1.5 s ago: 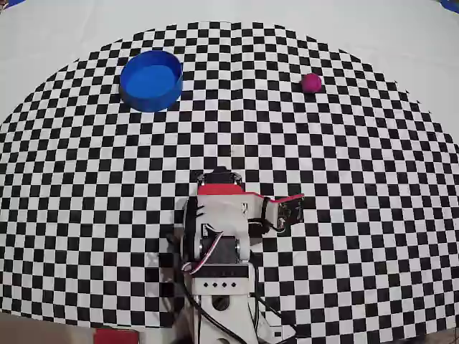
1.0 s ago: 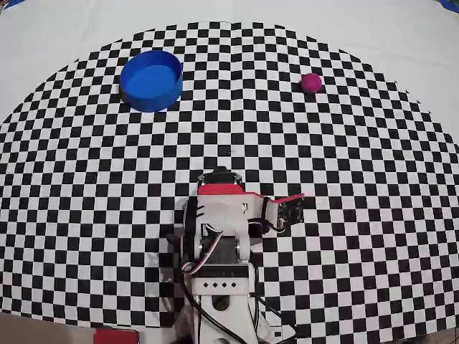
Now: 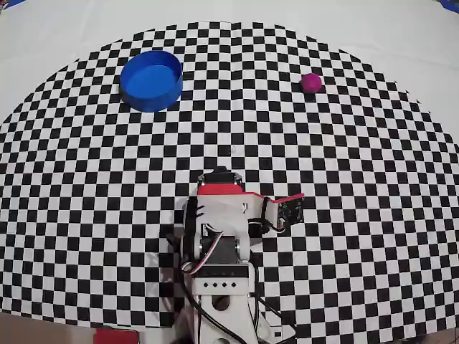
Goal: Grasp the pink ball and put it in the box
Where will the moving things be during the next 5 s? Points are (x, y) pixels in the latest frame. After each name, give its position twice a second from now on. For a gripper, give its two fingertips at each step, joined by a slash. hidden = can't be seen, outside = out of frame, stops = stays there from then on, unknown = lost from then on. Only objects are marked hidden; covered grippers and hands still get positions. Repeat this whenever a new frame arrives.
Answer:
gripper: (226, 153)/(226, 153) (226, 153)/(226, 153) (226, 153)/(226, 153) (226, 153)/(226, 153) (226, 148)/(226, 147) (228, 104)/(225, 90) (234, 92)/(226, 74) (238, 93)/(213, 82) (247, 92)/(217, 89) (265, 94)/(235, 91) (290, 100)/(260, 93)

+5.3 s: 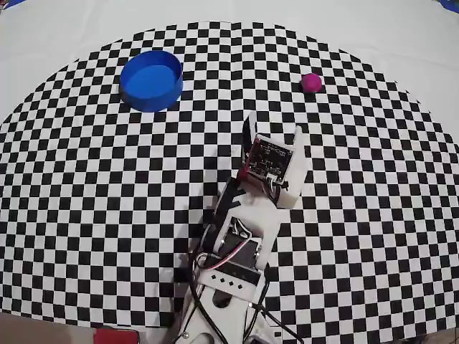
gripper: (303, 104)/(273, 95) (316, 109)/(287, 99) (318, 111)/(290, 100) (318, 113)/(289, 102) (321, 105)/(293, 94) (322, 97)/(295, 86) (323, 91)/(297, 81) (323, 87)/(297, 78) (325, 82)/(300, 73) (327, 77)/(304, 69) (332, 74)/(308, 65)

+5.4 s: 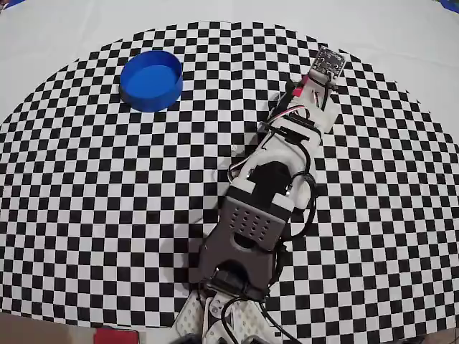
gripper: (337, 73)/(314, 63) (341, 71)/(319, 61) (342, 67)/(320, 58) (343, 65)/(322, 56) (344, 63)/(323, 54) (344, 63)/(323, 54) (345, 62)/(324, 53) (344, 64)/(323, 56) stops

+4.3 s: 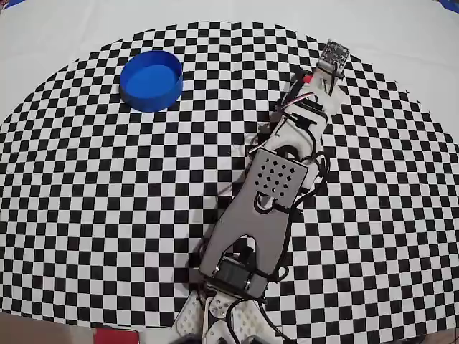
gripper: (345, 62)/(324, 54) (343, 66)/(323, 58) (342, 67)/(322, 58) (340, 66)/(319, 58) (339, 64)/(319, 55) (339, 63)/(330, 60) (339, 63)/(330, 60) (342, 55)/(333, 52) (343, 50)/(334, 46) stops

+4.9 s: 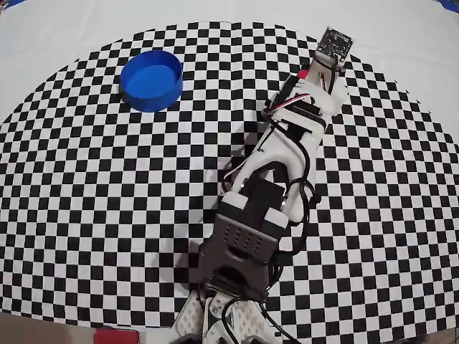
gripper: (345, 50)/(334, 46) (328, 42)/(317, 38) (304, 33)/(293, 31) (261, 18)/(249, 17) (224, 18)/(213, 19) (197, 22)/(186, 23) (175, 26)/(164, 28) (165, 34)/(155, 37) (159, 38)/(149, 41) (160, 35)/(150, 38) (159, 33)/(149, 35)

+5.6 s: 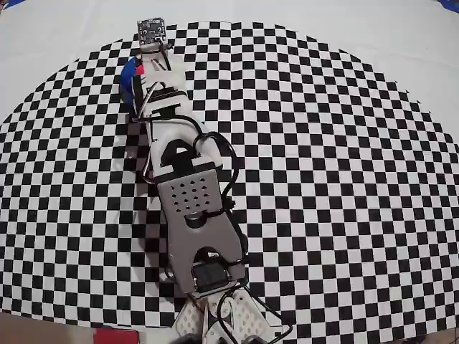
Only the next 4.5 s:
gripper: (159, 31)/(149, 33) (159, 32)/(149, 34) (159, 34)/(149, 37) (159, 34)/(135, 40) (160, 34)/(125, 42) (167, 15)/(131, 17) (199, 11)/outside (229, 21)/(228, 15) (222, 63)/(222, 63) (220, 108)/(220, 108)

